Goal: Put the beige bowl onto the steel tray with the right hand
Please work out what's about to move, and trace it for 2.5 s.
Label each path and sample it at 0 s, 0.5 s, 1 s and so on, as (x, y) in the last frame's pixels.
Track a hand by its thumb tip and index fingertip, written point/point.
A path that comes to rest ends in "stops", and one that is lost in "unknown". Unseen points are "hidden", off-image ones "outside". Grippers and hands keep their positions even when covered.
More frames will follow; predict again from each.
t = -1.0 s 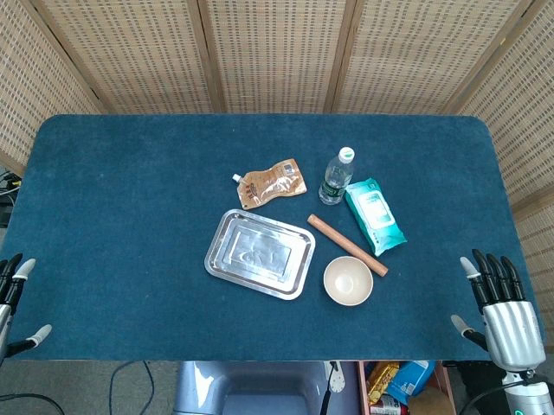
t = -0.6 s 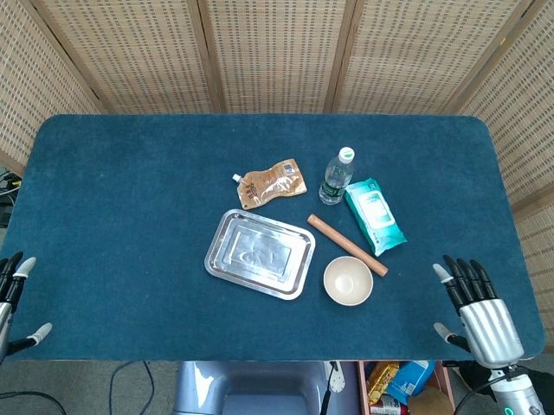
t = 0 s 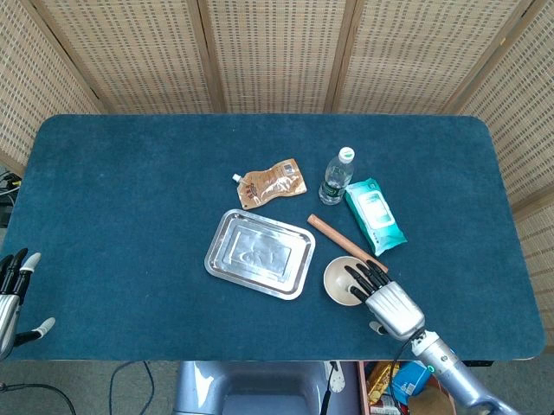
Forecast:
beige bowl: (348, 281) (348, 281) (316, 273) (260, 252) (252, 246) (257, 247)
left robot hand: (53, 320)/(39, 254) (52, 317)/(37, 252) (50, 316)/(35, 250) (48, 308)/(30, 243) stops
right robot hand: (371, 324)/(350, 289) (357, 304)/(349, 290) (332, 295)/(324, 279) (272, 271)/(264, 256) (262, 263)/(250, 244) (266, 265)/(248, 239)

